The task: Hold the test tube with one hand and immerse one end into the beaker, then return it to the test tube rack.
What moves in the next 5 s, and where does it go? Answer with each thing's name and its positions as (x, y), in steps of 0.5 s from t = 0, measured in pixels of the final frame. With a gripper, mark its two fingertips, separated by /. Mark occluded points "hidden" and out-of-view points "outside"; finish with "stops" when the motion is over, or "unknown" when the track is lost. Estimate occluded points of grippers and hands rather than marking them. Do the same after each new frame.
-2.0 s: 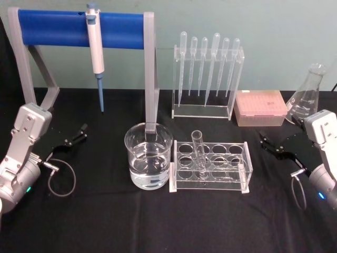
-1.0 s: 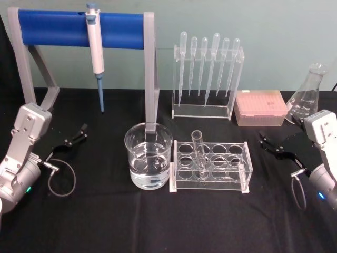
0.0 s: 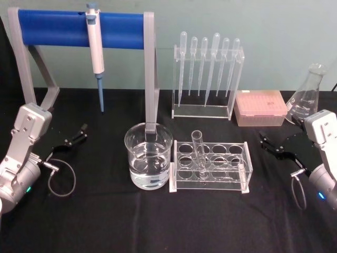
glass test tube: (200, 155) (200, 155) (200, 155) (200, 155) (200, 155) (200, 155) (200, 155) (200, 155) (200, 155) (207, 140) (213, 124)
robot's right gripper: (262, 136)/(292, 120) (262, 136)/(292, 120) (262, 136)/(292, 120) (262, 136)/(292, 120) (261, 148)/(291, 128) (211, 178)/(236, 149) (186, 166)/(213, 137) (187, 158)/(209, 137) (190, 154)/(199, 145) (197, 144)/(204, 138) (203, 119)/(211, 114)

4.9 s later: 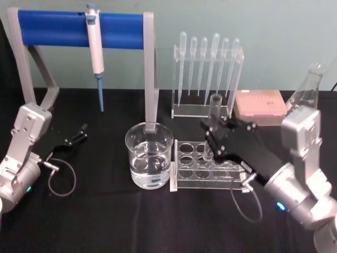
glass test tube: (212, 128) (214, 112) stops
robot's right gripper: (204, 123)/(211, 117) (205, 107)/(212, 101) stops

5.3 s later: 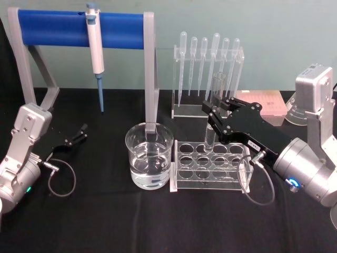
glass test tube: (214, 112) (187, 98) (155, 98) (149, 121) (149, 135) (148, 136) (148, 134) stops
robot's right gripper: (205, 107)/(212, 102) (188, 95)/(195, 89) (141, 92)/(148, 86) (140, 117)/(147, 112) (141, 134)/(147, 128) (140, 129)/(146, 124) stops

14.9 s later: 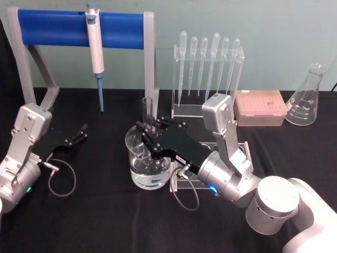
glass test tube: (148, 131) (148, 131) (148, 131) (148, 131) (148, 131) (148, 131) (147, 128) (146, 111) (170, 95) (207, 103) (214, 114)
robot's right gripper: (139, 127)/(146, 122) (139, 127)/(146, 122) (139, 127)/(146, 122) (139, 127)/(146, 122) (139, 127)/(146, 122) (139, 127)/(146, 122) (138, 125)/(145, 120) (135, 102)/(142, 96) (161, 88)/(169, 81) (206, 101)/(213, 95) (204, 112)/(211, 107)

